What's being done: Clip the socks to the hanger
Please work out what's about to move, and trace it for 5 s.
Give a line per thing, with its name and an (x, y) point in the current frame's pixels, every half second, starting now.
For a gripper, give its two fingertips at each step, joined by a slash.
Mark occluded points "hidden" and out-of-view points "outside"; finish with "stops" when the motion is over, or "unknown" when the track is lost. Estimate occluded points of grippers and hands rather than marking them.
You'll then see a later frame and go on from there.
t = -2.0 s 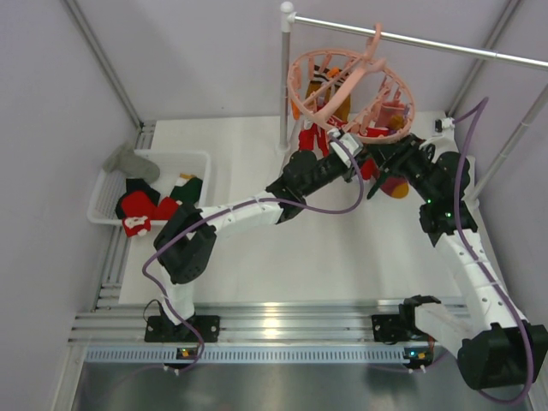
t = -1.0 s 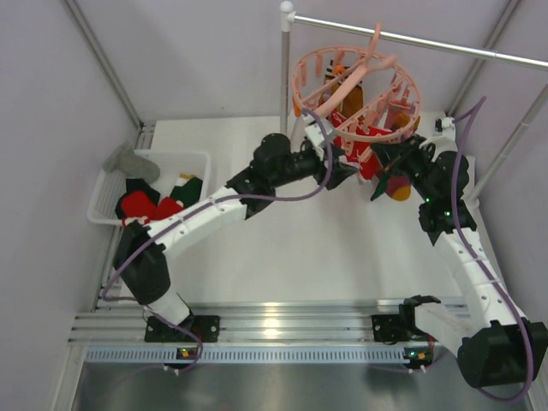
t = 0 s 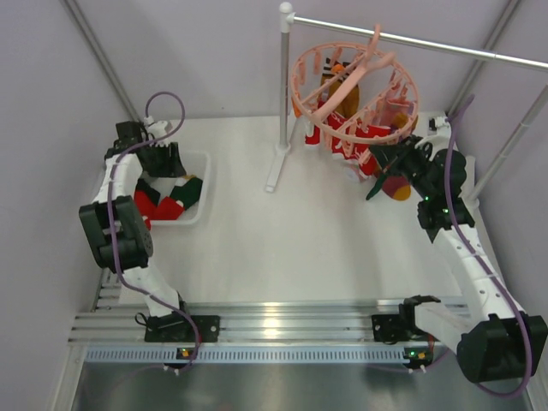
green sock with yellow cuff: (185, 190) (185, 190) (185, 190) (168, 171) (147, 169) (154, 182) (171, 190) (175, 191) (175, 191) (180, 188) (205, 170)
robot's left gripper: (173, 173)/(185, 174) (172, 175)/(183, 174) (181, 179)/(182, 179) (163, 146)/(163, 146) (138, 147)/(138, 147) (152, 152)/(152, 152) (192, 178)/(192, 178) (188, 173)/(196, 176) (186, 177)/(195, 183) (194, 184)/(195, 185) (183, 157)/(183, 157)

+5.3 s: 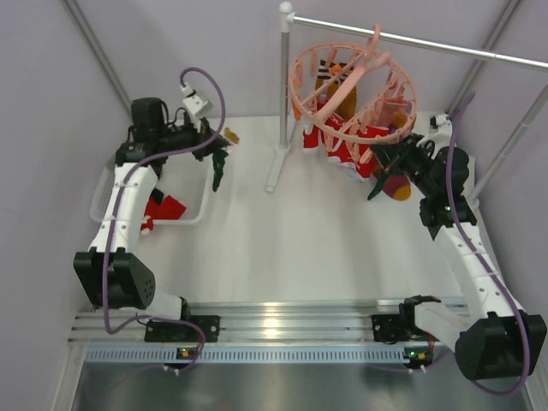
green sock with yellow cuff: (222, 158) (318, 196) (336, 187) (341, 186) (345, 186) (348, 186) (350, 180) (354, 172) (362, 177) stops
robot's left gripper: (227, 142)/(227, 142) (326, 181)/(326, 181) (348, 173)/(348, 173) (353, 168)/(353, 168) (358, 164)/(358, 164) (360, 163)/(360, 163) (359, 156)/(366, 167) (318, 157)/(328, 169) (251, 149)/(265, 158) (275, 117)/(284, 135) (305, 118)/(311, 131)
robot's right gripper: (375, 145)/(375, 145) (373, 145)/(373, 145) (372, 145)/(372, 145) (372, 146)/(372, 146) (372, 145)/(372, 145) (368, 145)/(375, 146) (365, 145)/(378, 147) (386, 138)/(400, 142) (401, 130)/(416, 134) (409, 114)/(425, 118) (411, 110)/(433, 115)

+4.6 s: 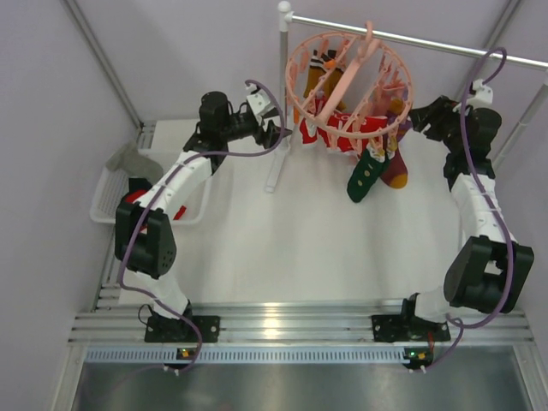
pink round clip hanger: (349, 83) (348, 87) (349, 92) (353, 92) (354, 92) (355, 92) (357, 93) (357, 94) (353, 95) stops
green sock with yellow cuff: (366, 174) (365, 177) (368, 182) (375, 181) (379, 178) (379, 177) (385, 173) (391, 168) (392, 163) (388, 173) (386, 176)
robot's left gripper: (283, 113)/(291, 131) (308, 119)/(313, 132) (317, 122)/(322, 135) (325, 128)/(329, 141) (328, 131)/(332, 144) (330, 133)/(335, 146) (335, 138)/(339, 151) (351, 155)/(354, 169) (350, 166)/(353, 182) (362, 176)/(367, 196) (364, 160)/(374, 180)
robot's right gripper: (410, 111)/(426, 115) (410, 111)/(434, 113) (396, 147)/(408, 143) (370, 158)/(381, 155) (381, 144)/(391, 143) (376, 143)/(388, 142) (382, 142)/(382, 142) (400, 139)/(400, 139) (397, 134)/(397, 134) (387, 142)/(387, 142) (386, 145)/(386, 145)

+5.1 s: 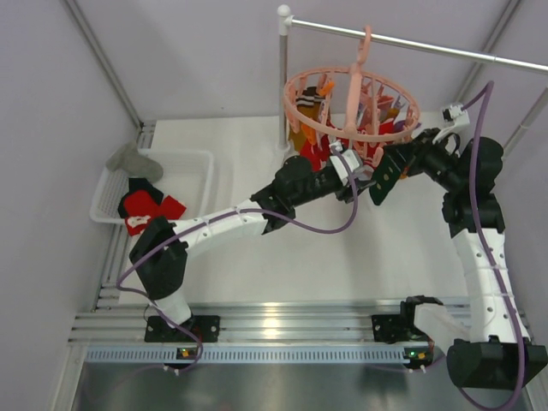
robot's left gripper: (365, 161)/(375, 180) (369, 157)/(379, 175) (376, 155)/(382, 164) (372, 155)/(375, 159) (374, 157)/(377, 161) (375, 158)/(377, 162) (368, 164)/(373, 175) (215, 131)/(230, 139) (139, 164)/(155, 161) (122, 159)/(138, 153) (129, 158)/(132, 157)
robot's right gripper: (385, 146)/(385, 146) (384, 148)/(384, 148) (383, 148)/(383, 148) (377, 149)/(388, 147) (372, 150)/(385, 145) (368, 151)/(379, 147) (376, 146)/(377, 146) stops

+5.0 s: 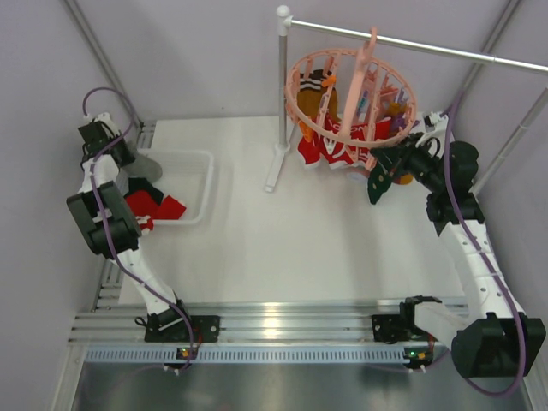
grey sock with white stripes: (138, 163) (144, 164) (162, 169) (175, 189) (173, 196) (169, 197) (170, 196) (171, 193) (176, 190) stops
grey sock with white stripes: (136, 161) (142, 163) (159, 169) (173, 190) (171, 197) (166, 197) (167, 196) (167, 195) (169, 192) (171, 190) (172, 188)
robot's left gripper: (129, 158)/(132, 157) (137, 161)/(137, 161) (167, 147)/(167, 147) (170, 194)/(170, 194) (155, 207)/(160, 211) (165, 175)/(174, 181) (167, 186)/(171, 188) (171, 181)/(171, 181) (180, 169)/(180, 169) (192, 182)/(196, 185) (188, 181)/(198, 187)

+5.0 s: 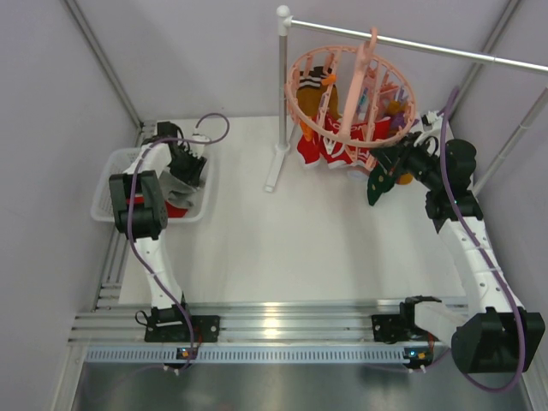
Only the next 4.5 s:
green sock with yellow cuff: (380, 179) (384, 176) (383, 176) (385, 172) (383, 172) (383, 172) (383, 172) (386, 175) (389, 176) (392, 174)
grey sock with white stripes: (179, 188) (179, 188) (186, 153) (250, 164) (318, 193) (351, 198) (354, 192) (358, 190) (364, 187) (371, 182)
robot's left gripper: (189, 180)/(198, 186) (191, 179)/(192, 180) (190, 131)/(191, 132) (276, 141)/(277, 142) (353, 188)/(354, 189) (364, 172)/(364, 173) (366, 166)/(366, 167) (368, 164)/(369, 165) (358, 164)/(363, 172) (344, 149)/(354, 163)
robot's right gripper: (374, 149)/(374, 149) (378, 147)/(378, 147) (377, 146)/(377, 146) (377, 141)/(378, 141) (377, 141)/(377, 141) (377, 141)/(377, 141) (377, 141)/(377, 141) (372, 142)/(380, 142) (375, 142)/(384, 142) (382, 147)/(392, 147)

